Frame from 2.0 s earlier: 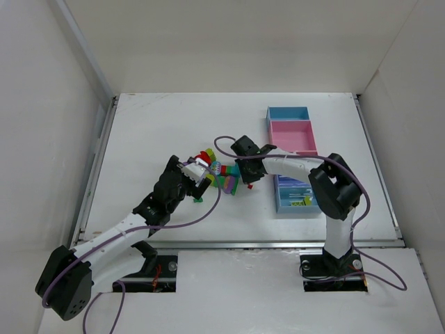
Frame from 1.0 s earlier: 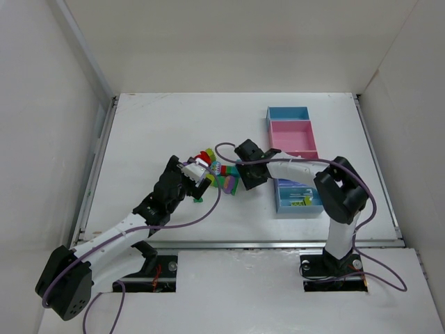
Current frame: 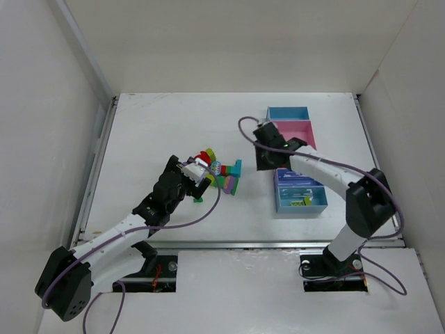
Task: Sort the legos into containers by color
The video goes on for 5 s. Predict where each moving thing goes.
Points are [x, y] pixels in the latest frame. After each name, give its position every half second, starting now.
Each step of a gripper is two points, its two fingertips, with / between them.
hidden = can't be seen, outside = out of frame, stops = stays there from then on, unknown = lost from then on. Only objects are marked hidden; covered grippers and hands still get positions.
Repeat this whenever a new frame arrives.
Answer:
long teal lego brick: [238, 168] [238, 168] [238, 168] [238, 168] [238, 168] [239, 167] [242, 165] [244, 149] [255, 133] [260, 131] [277, 130]
robot's left gripper: [181, 162]/[203, 178] [181, 163]/[202, 178] [180, 163]/[202, 178] [187, 155]/[208, 171] [231, 150]/[231, 174] [235, 160]/[233, 174] [231, 165]/[230, 175] [235, 158]/[234, 165] [247, 123]/[248, 131] [252, 137]/[252, 146] [250, 139]/[251, 147]
robot's right gripper: [259, 166]/[263, 166] [287, 154]/[301, 156] [275, 147]/[297, 149] [229, 160]/[248, 155] [254, 137]/[273, 139] [261, 139]/[281, 140] [268, 139]/[288, 140] [274, 138]/[294, 136] [261, 138]/[273, 128] [258, 140]/[263, 135] [261, 139]/[265, 137]

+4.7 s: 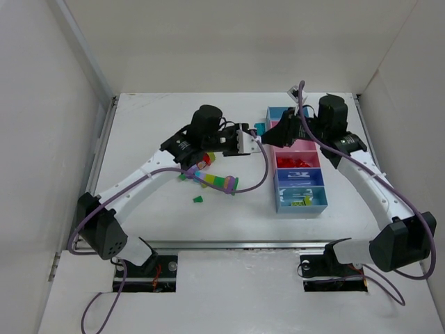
long teal lego brick: [260, 131] [290, 129] [306, 143] [315, 159] [304, 134] [293, 115] [287, 111] [283, 114] [281, 115] hidden hidden
square teal lego brick: hidden hidden hidden hidden [229, 119] [228, 118] [225, 115] [226, 115] [233, 119] [238, 125] [258, 121]
rounded teal printed lego: hidden hidden [218, 166] hidden [216, 129] [215, 128] [213, 126] [214, 126] [221, 129] [225, 133] [223, 135]
robot's left gripper: [251, 136]/[251, 145] [238, 144]/[240, 152] [233, 152]/[234, 159] [230, 148]/[232, 155] [224, 127]/[227, 133] [222, 117]/[225, 123] [218, 115]/[222, 120] [219, 114]/[223, 119] [229, 121]/[231, 127] [235, 125]/[236, 132] [235, 126]/[236, 133]
robot's right gripper: [258, 138]/[261, 137] [284, 133]/[290, 133] [301, 142]/[308, 144] [316, 163]/[324, 168] [302, 122]/[308, 127] [285, 108]/[289, 113] [284, 106]/[287, 112] [282, 101]/[288, 117] [257, 101]/[270, 102] [232, 128]/[235, 126] [242, 126]/[245, 126]

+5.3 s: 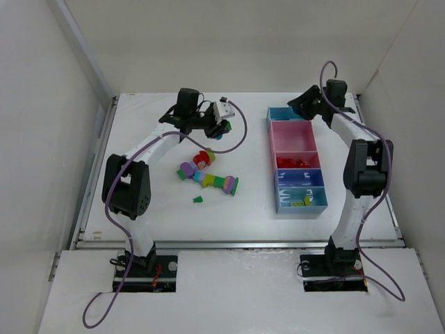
robot's left gripper: [227, 123]/[229, 130] [223, 121]/[225, 127] [224, 120]/[226, 127] [230, 122]/[231, 131] [233, 131]/[234, 139] [231, 129]/[232, 137] [229, 124]/[230, 132] [230, 129]/[231, 137] [230, 128]/[232, 136] [228, 123]/[231, 150] [223, 122]/[228, 148]
robot's right gripper: [288, 103]/[292, 110] [285, 100]/[291, 112] [278, 91]/[291, 102] [227, 124]/[234, 121] [235, 131]/[242, 128] [226, 139]/[232, 135] [225, 136]/[230, 134] [227, 130]/[231, 129] [224, 132]/[227, 133] [228, 130]/[230, 130] [230, 134]/[233, 134]

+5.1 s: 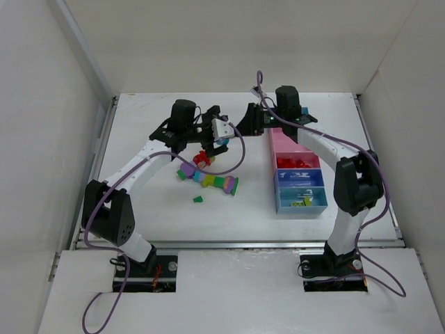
square green lego brick: hidden hidden [272, 113] hidden hidden hidden hidden [291, 139] [291, 139] [291, 139] hidden
rounded teal printed lego: [223, 141] [224, 142] [222, 144] [220, 143] [216, 139] [223, 135] [229, 131] [235, 128] [239, 125] [236, 103] hidden
robot's left gripper: [225, 123]/[229, 148] [232, 131]/[233, 139] [236, 130]/[237, 138] [227, 140]/[229, 147] [224, 128]/[226, 134] [228, 123]/[231, 128] [237, 125]/[239, 131] [244, 116]/[245, 124] [245, 112]/[248, 119] [235, 88]/[241, 90] [234, 89]/[240, 91]
robot's right gripper: [230, 134]/[233, 134] [229, 135]/[232, 135] [238, 132]/[240, 133] [277, 108]/[282, 111] [293, 113]/[299, 117] [289, 133]/[302, 139] [273, 108]/[289, 112] [243, 122]/[249, 122] [253, 125]/[260, 124] [236, 114]/[249, 108] [230, 110]/[241, 110]

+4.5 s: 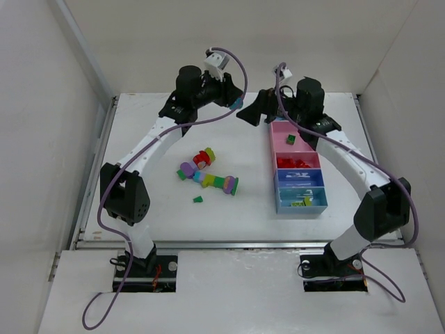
square red lego brick: hidden hidden hidden hidden hidden hidden hidden [222, 101] [248, 118] [278, 146] [285, 162]
rounded teal printed lego: [236, 103] hidden hidden hidden hidden [256, 116] [288, 110] [282, 113] stops
robot's left gripper: [235, 88]/[241, 90] [234, 89]/[240, 91] [234, 90]/[240, 92] [233, 92]/[239, 94] [233, 92]/[239, 94] [220, 79]/[226, 79] [215, 92]/[221, 92] [215, 93]/[221, 94] [242, 108]/[245, 112] [287, 145]/[289, 151] [287, 148]/[292, 163]
robot's right gripper: [236, 114]/[249, 108] [230, 110]/[241, 110] [224, 111]/[234, 109] [226, 108]/[231, 108] [229, 114]/[234, 114] [253, 117]/[258, 120] [285, 111]/[289, 116] [280, 108]/[288, 118] [288, 103]/[299, 109] [299, 115]/[313, 121] [305, 116]/[323, 120]

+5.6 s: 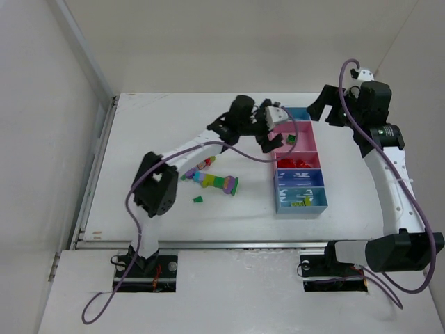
tiny green lego: [198, 200] hidden hidden hidden hidden [268, 123] hidden hidden hidden hidden hidden
robot's left gripper: [275, 120]/[283, 144] [203, 141]/[207, 162] [197, 182]/[196, 200] [200, 193]/[199, 199] [203, 191]/[203, 193] [257, 131]/[257, 134] [286, 131]/[288, 143] [266, 111]/[272, 135] [202, 128]/[212, 149] [191, 144]/[197, 163] [199, 152]/[201, 172]
robot's right gripper: [308, 108]/[331, 111] [266, 122]/[289, 118] [250, 139]/[274, 132] [255, 136]/[279, 129] [263, 132]/[287, 126] [294, 117]/[318, 119] [308, 112]/[332, 115] [300, 114]/[324, 115] [267, 120]/[288, 117] [266, 115]/[287, 113] [260, 119]/[282, 117]

